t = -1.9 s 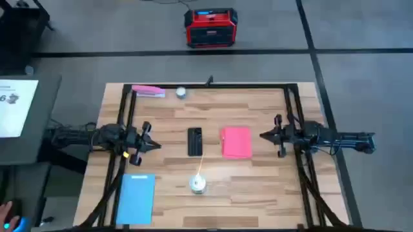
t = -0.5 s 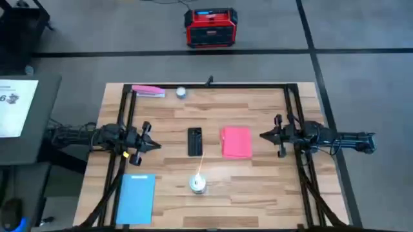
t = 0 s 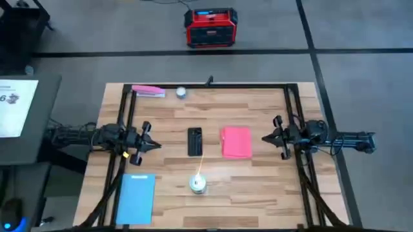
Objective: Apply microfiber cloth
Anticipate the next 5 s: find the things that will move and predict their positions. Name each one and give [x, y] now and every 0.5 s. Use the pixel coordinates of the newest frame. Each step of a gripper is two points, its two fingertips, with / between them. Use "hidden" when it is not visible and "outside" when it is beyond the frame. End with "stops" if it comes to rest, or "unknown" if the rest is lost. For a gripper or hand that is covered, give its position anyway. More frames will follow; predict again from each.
pink microfiber cloth: [236, 142] [236, 142] [236, 142] [236, 142] [236, 142] [237, 143] [237, 143] [237, 143] [237, 145] [239, 154] [241, 162]
right gripper: [261, 138]/[261, 139] [254, 133]/[254, 134] [247, 128]/[247, 129] [236, 135]/[236, 140] [241, 136]/[239, 145] [244, 137]/[241, 145] [246, 139]/[243, 146] [246, 141]/[244, 145] [246, 144]/[245, 147] [247, 154]/[246, 157] [247, 164]/[248, 167]

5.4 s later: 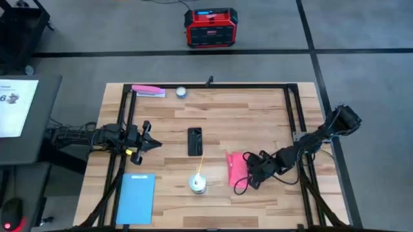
black smartphone: [195, 142] [195, 142] [195, 142] [195, 142] [195, 142] [196, 142] [199, 142] [202, 146] stops
left gripper: [163, 145]/[163, 144] [163, 144]/[163, 143] [170, 140]/[170, 138] [178, 135]/[177, 132] [182, 136]/[182, 132] [186, 140]/[186, 136] [193, 142]/[192, 139] [195, 146]/[194, 142] stops
right gripper: [248, 172]/[249, 175] [243, 169]/[244, 177] [233, 151]/[233, 156] [222, 132]/[222, 136] [217, 124]/[217, 129] [215, 127]/[215, 132] [216, 140]/[217, 144] [215, 144]/[216, 148] [214, 148]/[214, 151] [211, 144]/[212, 146] [213, 144]/[214, 146]

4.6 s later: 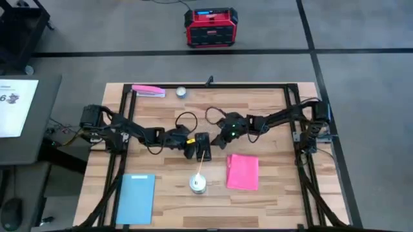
black smartphone: [203, 147] [203, 147] [203, 147] [203, 147] [203, 147] [203, 147] [201, 147] [195, 152] stops
left gripper: [197, 147]/[197, 143] [197, 147]/[197, 143] [197, 147]/[197, 143] [197, 147]/[197, 143] [197, 147]/[197, 143] [197, 147]/[197, 143] [197, 148]/[199, 144] [193, 151]/[196, 148] [188, 153]/[190, 150] [189, 157]/[189, 154] [192, 157]/[193, 154]
right gripper: [210, 143]/[211, 145] [214, 144]/[214, 146] [211, 145]/[212, 147] [210, 148]/[211, 150] [211, 150]/[212, 151] [210, 146]/[210, 148] [206, 142]/[207, 146] [205, 145]/[207, 148] [205, 145]/[207, 149] [204, 146]/[206, 149] [202, 148]/[205, 150]

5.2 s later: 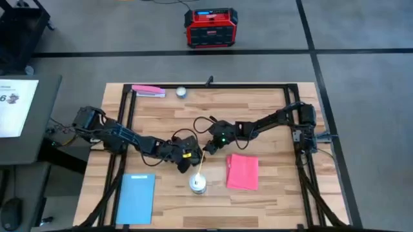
black smartphone: [193, 151] [194, 149] [195, 148] [196, 147] [197, 146] [197, 146] [198, 145] stops
right gripper: [202, 148]/[205, 151] [200, 146]/[203, 149] [198, 145]/[201, 148] [197, 143]/[200, 146] [198, 142]/[201, 145] [198, 142]/[201, 145] [199, 141]/[203, 144] stops

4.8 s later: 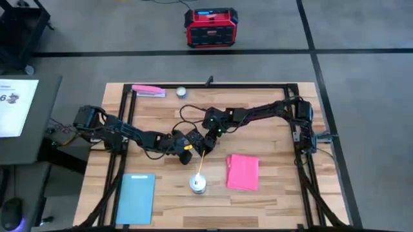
black smartphone: [199, 142] [199, 142] [199, 142] [201, 142] [201, 142] [199, 151] [195, 162] [195, 160] [199, 154] [199, 149] [199, 149]
left gripper: [195, 148]/[196, 145] [195, 148]/[196, 145] [196, 147]/[197, 144] [198, 146]/[198, 143] [196, 146]/[197, 143] [193, 149]/[195, 145] [191, 152]/[194, 148] [188, 153]/[192, 148] [187, 153]/[190, 148] [187, 153]/[190, 148] [190, 153]/[193, 148]
right gripper: [202, 140]/[206, 142] [202, 141]/[206, 144] [202, 141]/[206, 144] [202, 141]/[206, 143] [203, 141]/[206, 144] [202, 145]/[205, 147] [200, 149]/[204, 151] [201, 148]/[205, 150] [202, 144]/[206, 147] [204, 141]/[207, 143] [204, 141]/[207, 143]

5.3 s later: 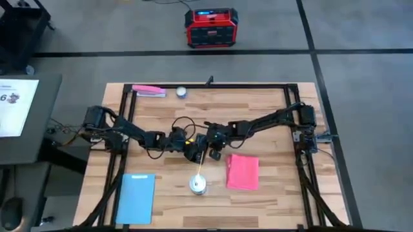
black smartphone: [199, 149] [200, 149] [205, 150] [208, 151] [208, 150] [207, 150] [206, 149] [206, 149] [203, 149] [201, 150] [200, 150]

